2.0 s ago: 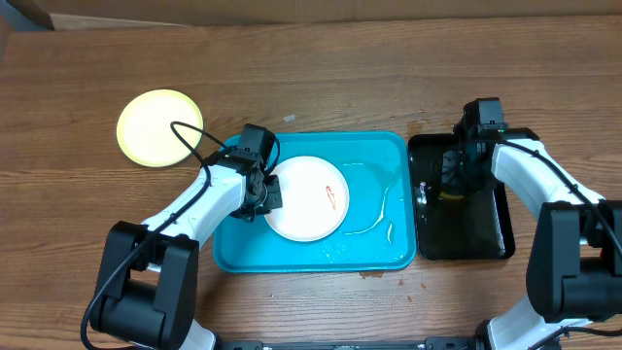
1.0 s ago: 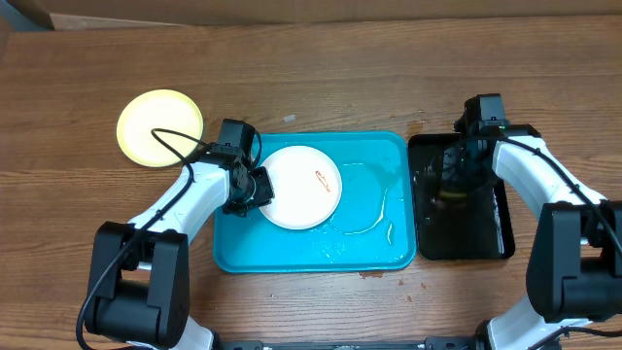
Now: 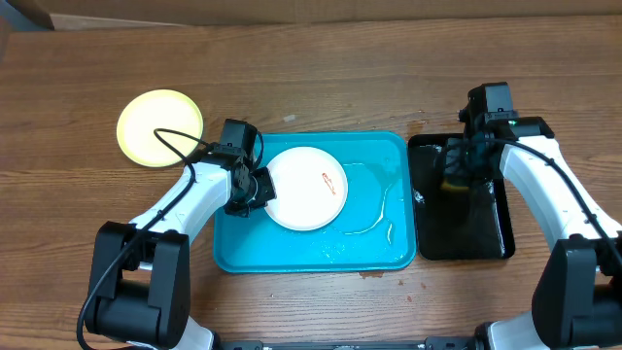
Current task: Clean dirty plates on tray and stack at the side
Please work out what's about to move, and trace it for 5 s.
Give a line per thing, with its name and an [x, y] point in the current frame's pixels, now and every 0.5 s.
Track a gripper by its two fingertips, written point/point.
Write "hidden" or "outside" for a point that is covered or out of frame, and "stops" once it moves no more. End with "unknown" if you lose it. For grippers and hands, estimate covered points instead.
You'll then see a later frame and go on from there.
green and yellow sponge: [456, 170] [456, 171] [459, 167] [428, 158] [359, 149] hidden [331, 193] [359, 176] [406, 149] [454, 161] [454, 174]
robot's right gripper: [457, 168]/[457, 168] [462, 163]/[462, 163] [460, 171]/[460, 171] [440, 156]/[440, 156] [361, 152]/[361, 152] [345, 173]/[345, 173] [339, 186]/[339, 186] [321, 180]/[321, 180] [391, 146]/[391, 146] [455, 166]/[456, 166] [438, 155]/[461, 159]

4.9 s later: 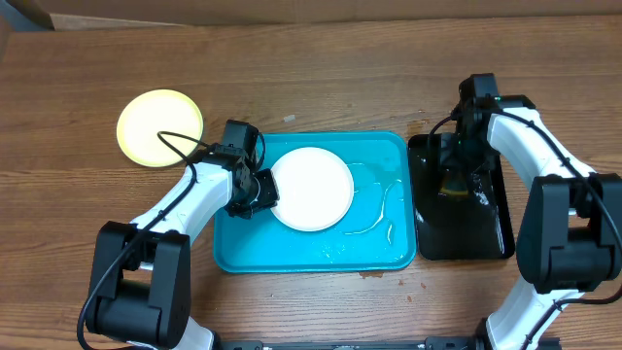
white plate: [311, 190] [311, 190] [313, 190] [319, 197] [339, 175] [358, 153] [378, 131] [440, 132] [485, 119] [471, 117] [435, 134]
robot's left gripper: [262, 205]/[274, 201] [267, 208]/[280, 204] [272, 208]/[281, 205] [277, 207]/[277, 207] [265, 179]/[265, 179] [272, 144]/[272, 144] [335, 129]/[335, 129] [396, 127]/[397, 127] [459, 113]/[459, 113] [455, 96]/[456, 96] [402, 129]/[403, 129]
robot's right gripper: [442, 167]/[462, 169] [467, 127]/[508, 145] [488, 128]/[528, 150] [488, 128]/[528, 150] [488, 128]/[528, 150] [490, 122]/[529, 144] [536, 125]/[573, 153] [556, 131]/[592, 162] stops

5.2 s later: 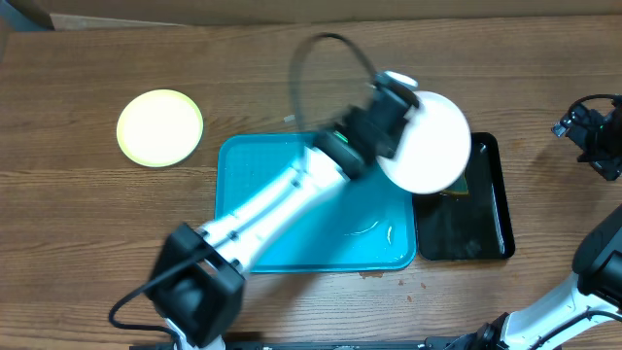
white plate: [424, 142] [276, 121] [148, 113] [143, 119] [160, 127] stops
robot's left gripper: [376, 118]/[376, 118] [203, 117]/[203, 117] [110, 135]/[110, 135] [106, 146]/[106, 145] [120, 150]/[142, 131] [145, 119]/[173, 95] stops
robot's right gripper: [556, 131]/[593, 162] [556, 131]/[593, 162] [556, 131]/[593, 162] [556, 131]/[593, 162] [556, 131]/[593, 162] [556, 131]/[593, 162] [556, 131]/[593, 162] [549, 119]/[588, 149] [477, 82]/[540, 83] [549, 188]/outside [501, 200]/[571, 183]

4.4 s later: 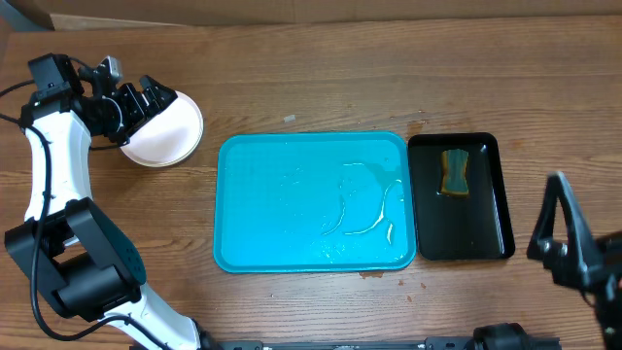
robot's left gripper: [147, 118]/[175, 95] [147, 118]/[175, 95] [147, 118]/[175, 95] [147, 118]/[175, 95] [147, 118]/[175, 95] [147, 118]/[175, 95] [147, 118]/[175, 95] [148, 78]/[199, 67] [134, 114]/[209, 123] [141, 192]/[208, 197] [131, 193]/[200, 200]
robot's right gripper: [552, 174]/outside [515, 205]/[590, 185] [465, 192]/[521, 180] [446, 201]/[495, 194] stops

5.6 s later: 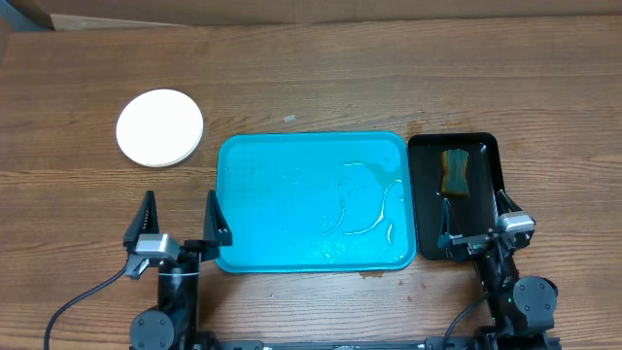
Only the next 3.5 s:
robot's left gripper: [153, 192]/[210, 191] [174, 206]/[225, 203] stops

